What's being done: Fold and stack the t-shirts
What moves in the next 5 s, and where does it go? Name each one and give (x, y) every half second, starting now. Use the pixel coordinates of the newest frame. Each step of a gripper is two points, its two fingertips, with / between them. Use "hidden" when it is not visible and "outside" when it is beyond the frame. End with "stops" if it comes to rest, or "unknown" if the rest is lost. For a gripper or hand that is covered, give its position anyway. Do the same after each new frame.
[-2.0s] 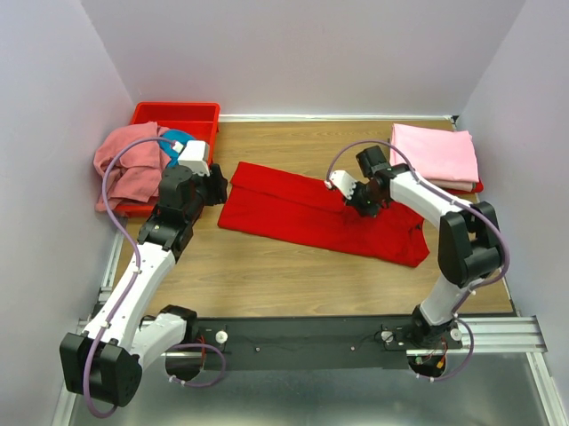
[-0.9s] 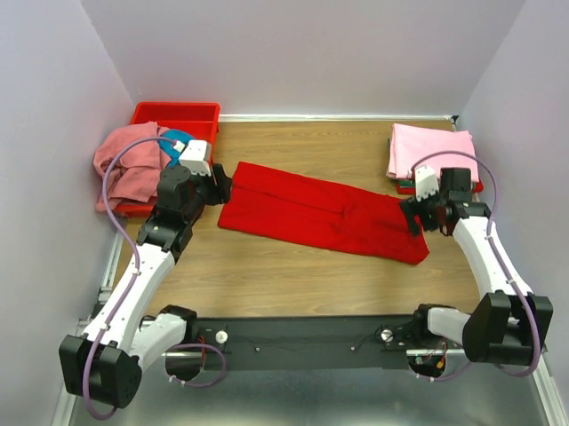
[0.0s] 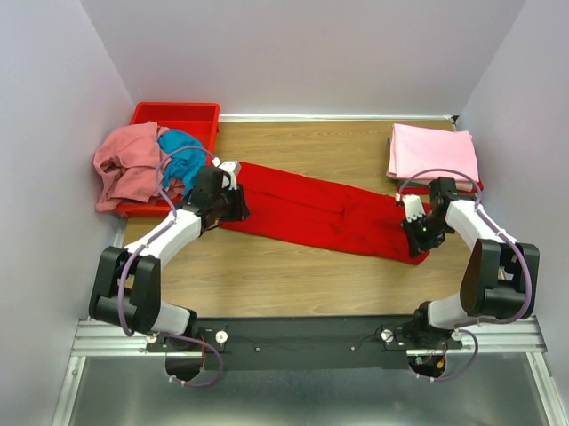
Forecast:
red t-shirt: (323, 213) (325, 213) (326, 214) (326, 214) (326, 214) (326, 214) (326, 214) (326, 214) (326, 215) (316, 230) (306, 245)
robot's left gripper: (241, 213)/(251, 213) (243, 226)/(251, 226) (243, 226)/(252, 226) (226, 189)/(246, 190) (191, 180)/(222, 178) (171, 179)/(203, 175) (158, 180)/(192, 176) (151, 186)/(186, 182) (148, 189)/(184, 185) (149, 189)/(184, 186) (161, 182)/(196, 181)
robot's right gripper: (410, 256)/(413, 255) (420, 253)/(421, 253) (423, 260)/(434, 254) (397, 233)/(409, 221) (325, 244)/(325, 222) (281, 263)/(279, 240) (266, 260)/(265, 237) (253, 249)/(256, 227) (253, 234)/(255, 227) (254, 243)/(254, 243) (253, 308)/(245, 286)

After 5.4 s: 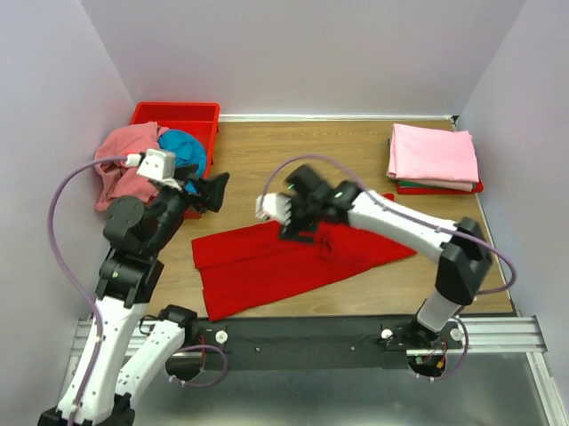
red t-shirt: (299, 256) (299, 256) (299, 256) (299, 256) (288, 248) (261, 216) (262, 214) (262, 214) (264, 213) (273, 206) (282, 200)
robot's left gripper: (200, 165)/(230, 172) (314, 186)/(331, 200) (346, 193)/(357, 209) (348, 203)/(354, 212) (339, 201)/(339, 201) (280, 148)/(280, 148) (261, 141)/(278, 139) (194, 152)/(224, 152) (180, 171)/(213, 171) stops
robot's right gripper: (295, 241)/(295, 216) (411, 199)/(433, 192) (410, 201)/(429, 196) (409, 201)/(428, 196) (409, 202)/(427, 197) (409, 202)/(427, 197) (380, 209)/(393, 203) (334, 172)/(346, 173) (325, 167)/(335, 170) (343, 148)/(343, 148) (345, 156)/(363, 151)

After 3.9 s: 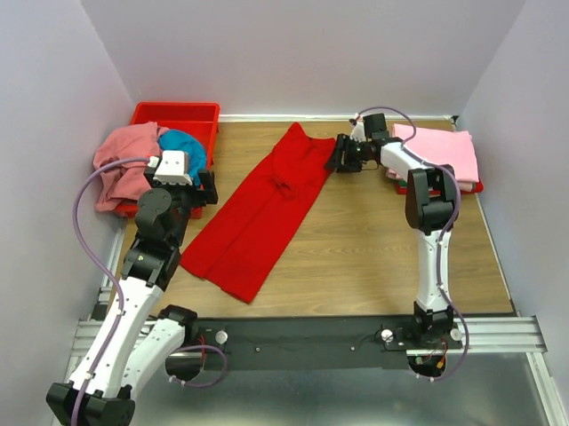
red t-shirt: (262, 214) (271, 208) (281, 201) (290, 195) (290, 195) (291, 197) (303, 204) (317, 211) stops
robot's left gripper: (180, 172)/(213, 171) (180, 171)/(213, 170) (180, 169)/(213, 169) (172, 171)/(207, 170) (158, 172)/(194, 169) (159, 172)/(195, 169) (179, 167)/(214, 171) (232, 174)/(257, 181) (264, 164)/(280, 162) (287, 161)/(295, 160) (284, 162)/(290, 161)
robot's right gripper: (324, 167)/(336, 170) (338, 156)/(338, 156) (350, 149)/(367, 147) (298, 262)/(294, 234) (295, 281)/(288, 258) (291, 275)/(291, 275) (343, 289)/(343, 289) (372, 286)/(366, 265) (375, 218)/(396, 201) (376, 214)/(396, 198) (378, 213)/(398, 198)

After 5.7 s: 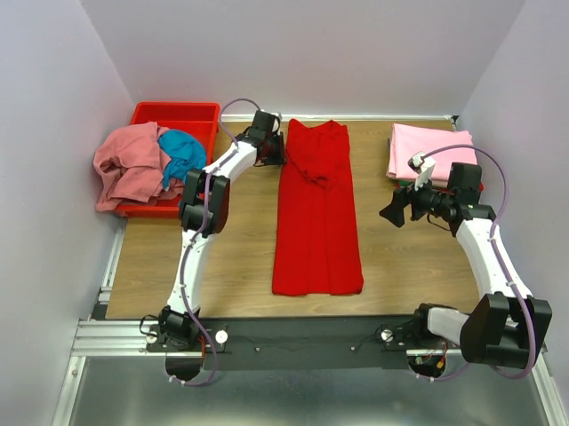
robot's left gripper: (278, 162)/(285, 161) (278, 164)/(285, 163) (285, 166)/(285, 166) (280, 167)/(280, 167) (271, 167)/(275, 167) (256, 154)/(274, 152) (242, 152)/(262, 158) (237, 167)/(260, 188) (261, 190)/(279, 219) (256, 231)/(263, 260) (290, 264)/(288, 287)
robot's right gripper: (380, 212)/(400, 197) (382, 211)/(401, 197) (382, 211)/(402, 197) (383, 211)/(403, 196) (383, 211)/(403, 197) (382, 213)/(401, 198) (383, 216)/(402, 197) (381, 224)/(396, 203) (359, 250)/(363, 221) (351, 271)/(348, 241) (354, 269)/(355, 239)

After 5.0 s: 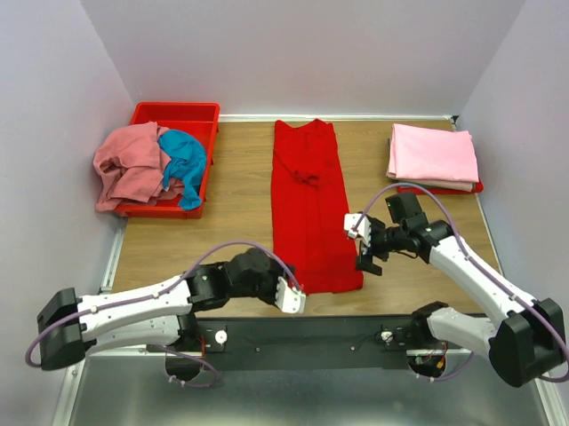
red t-shirt: (314, 210) (314, 210) (314, 210) (314, 210) (314, 210) (312, 210) (311, 209) (310, 206) (310, 190) (310, 180) (309, 174)
robot's left gripper: (291, 268)/(289, 290) (293, 286)/(287, 303) (293, 282)/(288, 299) (289, 286)/(288, 293) (287, 289)/(287, 289) (287, 288)/(287, 288) (287, 288)/(287, 288) (286, 283)/(286, 283) (283, 241)/(283, 241) (287, 183)/(287, 183) (285, 179)/(285, 179)
robot's right gripper: (354, 268)/(356, 237) (357, 261)/(362, 231) (358, 261)/(362, 230) (358, 262)/(362, 231) (356, 270)/(357, 239) (354, 295)/(348, 267) (347, 290)/(344, 277) (345, 277)/(345, 277) (345, 230)/(345, 230) (340, 180)/(340, 180) (334, 172)/(334, 172)

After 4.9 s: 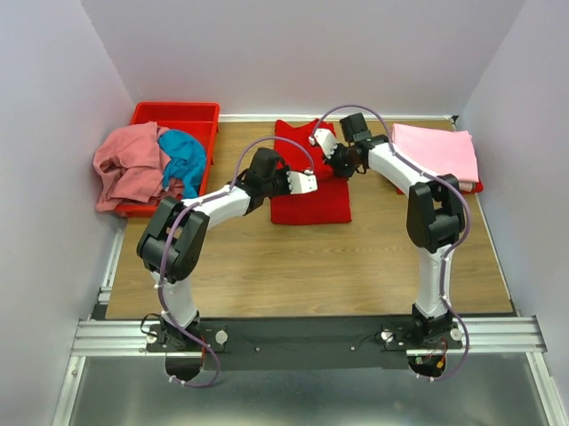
red t-shirt: (309, 174) (309, 172) (309, 172) (309, 172) (310, 174) (311, 185) (314, 196) (318, 210) stops
robot's left gripper: (285, 180)/(285, 180) (282, 167)/(285, 174) (250, 128)/(265, 142) (275, 198)/(282, 215) (284, 213)/(288, 230) (287, 223)/(287, 223) (297, 262)/(297, 265) (281, 207)/(283, 212) (294, 228)/(294, 228) (297, 230)/(297, 230) (292, 210)/(292, 212)
robot's right gripper: (335, 174)/(335, 174) (331, 170)/(340, 160) (331, 172)/(348, 154) (332, 216)/(342, 198) (334, 226)/(343, 210) (339, 219)/(340, 217) (357, 260)/(359, 249) (347, 227)/(353, 213) (345, 225)/(346, 225) stops

